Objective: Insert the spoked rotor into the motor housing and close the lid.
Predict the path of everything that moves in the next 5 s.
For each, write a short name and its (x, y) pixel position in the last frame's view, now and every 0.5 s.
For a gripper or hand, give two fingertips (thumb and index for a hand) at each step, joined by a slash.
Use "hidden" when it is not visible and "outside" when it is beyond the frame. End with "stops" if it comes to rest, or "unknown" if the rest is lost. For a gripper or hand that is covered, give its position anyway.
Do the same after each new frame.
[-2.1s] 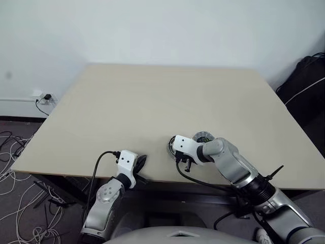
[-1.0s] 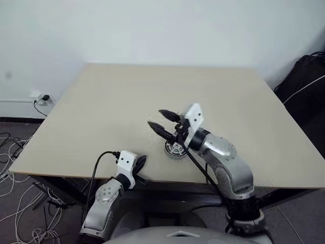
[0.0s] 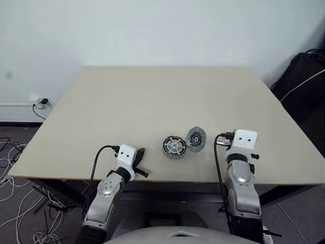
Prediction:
round gray motor housing: (175, 147) (175, 147) (174, 147) (174, 147) (173, 148) (172, 148) (172, 148) (171, 148) (169, 148) (168, 147) (170, 146)
round gray housing lid: (196, 139) (196, 139) (189, 138) (179, 140) (173, 145) (172, 146) (172, 146) (171, 146) (170, 144) (178, 139) hidden
spoked rotor: (175, 146) (175, 146) (174, 146) (174, 146) hidden hidden hidden hidden hidden (168, 145) (170, 145)
right gripper: (228, 141)/(246, 142) (207, 140)/(219, 141) (193, 134)/(198, 134) (180, 132)/(184, 131) (172, 137)/(175, 136) (171, 137)/(174, 135) (178, 129)/(181, 128) (185, 121)/(187, 120) (183, 120)/(185, 119) stops
human hand: outside outside outside outside outside outside outside (176, 161)/(155, 144) (177, 158)/(155, 146) (178, 149)/(170, 136) (188, 142)/(182, 131)

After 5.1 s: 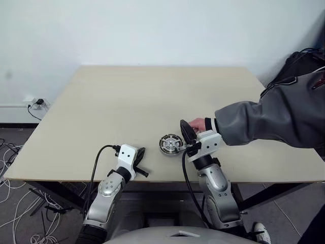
round gray housing lid: hidden hidden hidden hidden (194, 141) (193, 141) (191, 140) (176, 145) stops
right gripper: (180, 120)/(183, 119) (180, 120)/(183, 119) (180, 119)/(182, 118) (190, 120)/(193, 119) (212, 134)/(216, 133) (201, 148)/(204, 147) (191, 143)/(194, 142) (176, 144)/(179, 143) (172, 142)/(177, 138) (171, 141)/(179, 135) (169, 145)/(181, 136)
human hand: (190, 141)/(184, 130) (195, 142)/(188, 131) (199, 137)/(191, 121) (305, 233)/(297, 219) outside outside outside outside outside outside outside

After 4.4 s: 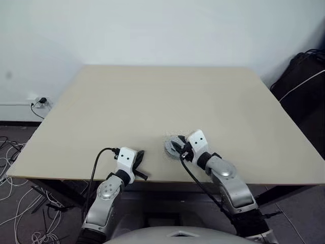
right gripper: (171, 141)/(178, 135) (170, 145)/(181, 136) (168, 148)/(183, 137) stops

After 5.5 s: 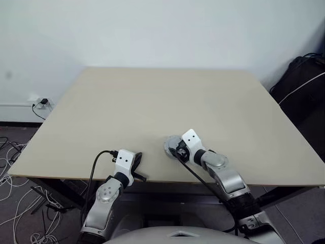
round gray motor housing: (176, 147) (177, 148) (179, 149) (179, 149) (177, 149) (178, 149) (178, 149) (180, 149) stops
round gray housing lid: (176, 145) (177, 146) (179, 147) (179, 147) (177, 147) (178, 146) (178, 146) (180, 147) stops
left gripper: (141, 152)/(143, 153) (141, 152)/(143, 153) (141, 151)/(143, 152) (141, 139)/(143, 140) (166, 134)/(167, 136) (169, 138)/(170, 139) (171, 139)/(172, 140) (172, 140)/(173, 142) stops
right gripper: (169, 147)/(182, 139) (170, 148)/(184, 139) (172, 148)/(186, 138) (172, 149)/(186, 139) (171, 148)/(184, 139) (171, 148)/(185, 139) (171, 148)/(185, 139) (174, 151)/(189, 142) (177, 153)/(193, 144) (183, 154)/(196, 149) (185, 150)/(194, 150)

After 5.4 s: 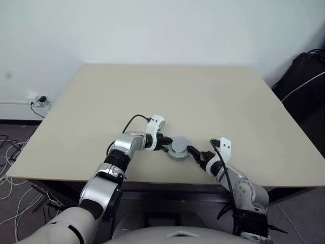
round gray motor housing: (180, 148) (178, 149) (177, 149) (175, 149) (173, 149) (171, 149) (170, 149) (170, 145) (169, 140) (164, 134) (159, 136)
round gray housing lid: (180, 146) (178, 147) (177, 147) (175, 147) (173, 147) (171, 147) (170, 147) (170, 143) (169, 138) (164, 132) (159, 133)
left gripper: (172, 139)/(173, 141) (171, 140)/(172, 141) (170, 140)/(171, 141) (169, 139)/(170, 141) (167, 139)/(168, 141) (164, 133)/(165, 134) (160, 125)/(162, 126) (147, 126)/(148, 128) (143, 138)/(144, 140) (145, 144)/(144, 148) (145, 144)/(143, 154)
right gripper: (187, 146)/(193, 151) (181, 145)/(188, 154) (177, 145)/(185, 156) (179, 144)/(184, 157) (178, 148)/(182, 156) (177, 149)/(180, 156) (176, 149)/(179, 156) (176, 145)/(178, 153) (175, 140)/(177, 148) (171, 135)/(174, 143) (166, 136)/(169, 145)

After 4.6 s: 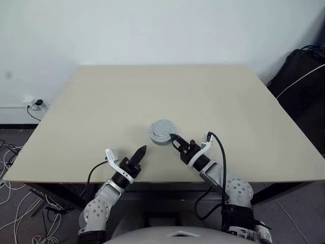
round gray motor housing: (162, 133) (157, 138) (152, 145) (147, 150) (146, 151) (140, 143) (137, 130) (141, 122) (139, 125) (133, 130) (135, 131)
round gray housing lid: (162, 130) (157, 135) (152, 143) (147, 149) (146, 150) (140, 141) (137, 128) (141, 120) (139, 123) (133, 128) (135, 129)
left gripper: (146, 145)/(145, 149) (146, 144)/(143, 154) (147, 144)/(145, 155) (148, 145)/(146, 156) (147, 145)/(145, 156) (141, 138)/(140, 148) (139, 125)/(138, 134) (143, 117)/(142, 127) (144, 117)/(142, 130) (136, 131)/(132, 147) (131, 145)/(124, 162)
right gripper: (170, 134)/(172, 142) (165, 138)/(168, 147) (160, 145)/(164, 153) (156, 150)/(160, 158) (159, 146)/(163, 153) (161, 145)/(171, 145) (162, 150)/(178, 142) (166, 151)/(183, 141) (166, 153)/(183, 143) (165, 154)/(182, 145) (168, 151)/(185, 144)

